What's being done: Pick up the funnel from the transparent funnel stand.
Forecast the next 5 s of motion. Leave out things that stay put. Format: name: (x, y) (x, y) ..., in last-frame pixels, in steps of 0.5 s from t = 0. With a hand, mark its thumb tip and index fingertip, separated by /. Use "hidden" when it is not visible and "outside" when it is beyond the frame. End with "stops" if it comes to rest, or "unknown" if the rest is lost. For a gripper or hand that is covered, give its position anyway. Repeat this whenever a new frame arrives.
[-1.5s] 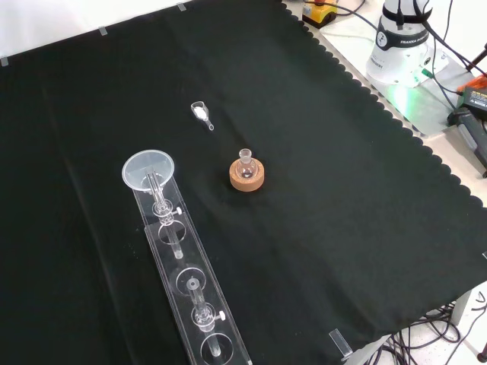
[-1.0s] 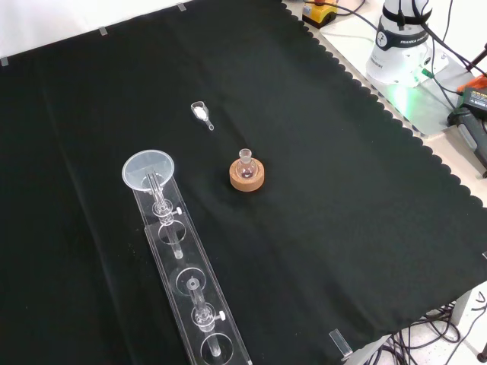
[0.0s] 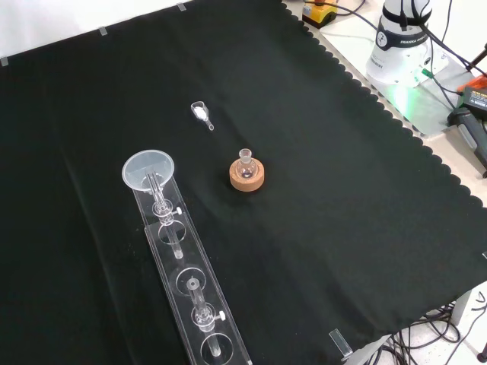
five-fingered robot hand: outside outside (185, 38)/(108, 1) (175, 73)/(94, 39) (170, 119)/(91, 91) (176, 149)/(97, 129) (178, 164)/(100, 149) (178, 178)/(102, 166) (173, 181)/(97, 171) (174, 179)/(95, 171) (184, 190)/(106, 180)

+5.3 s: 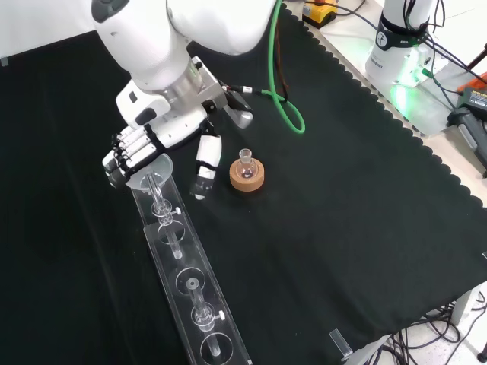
translucent plastic funnel: (148, 174) (148, 174) (149, 174) (149, 175) (149, 175) (149, 175) (150, 175) (156, 173) (169, 165) (177, 157) (182, 130)
transparent acrylic funnel stand: (189, 275) (189, 275) (189, 275) (189, 275) (189, 275) (189, 275) (189, 275) (196, 274) (199, 268) (202, 266) (204, 265)
five-fingered robot hand: (198, 198)/(117, 187) (183, 188)/(105, 183) (172, 178)/(96, 178) (181, 170)/(102, 169) (188, 177)/(107, 173) (184, 188)/(104, 186) (186, 197)/(105, 192) (193, 203)/(120, 197) (194, 200)/(130, 188) (196, 193)/(141, 174) (200, 165)/(144, 141)

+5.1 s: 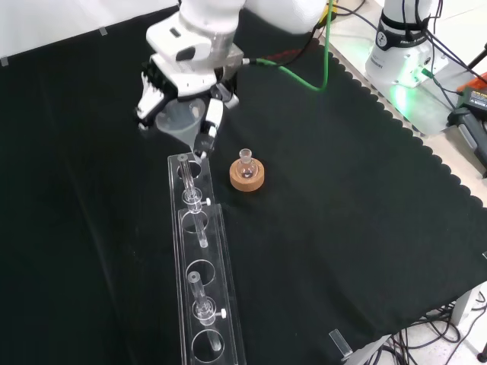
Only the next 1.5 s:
translucent plastic funnel: (183, 124) (200, 65) (218, 6) hidden
five-fingered robot hand: (201, 158)/(145, 133) (220, 95)/(166, 67) (240, 33)/(186, 0) outside

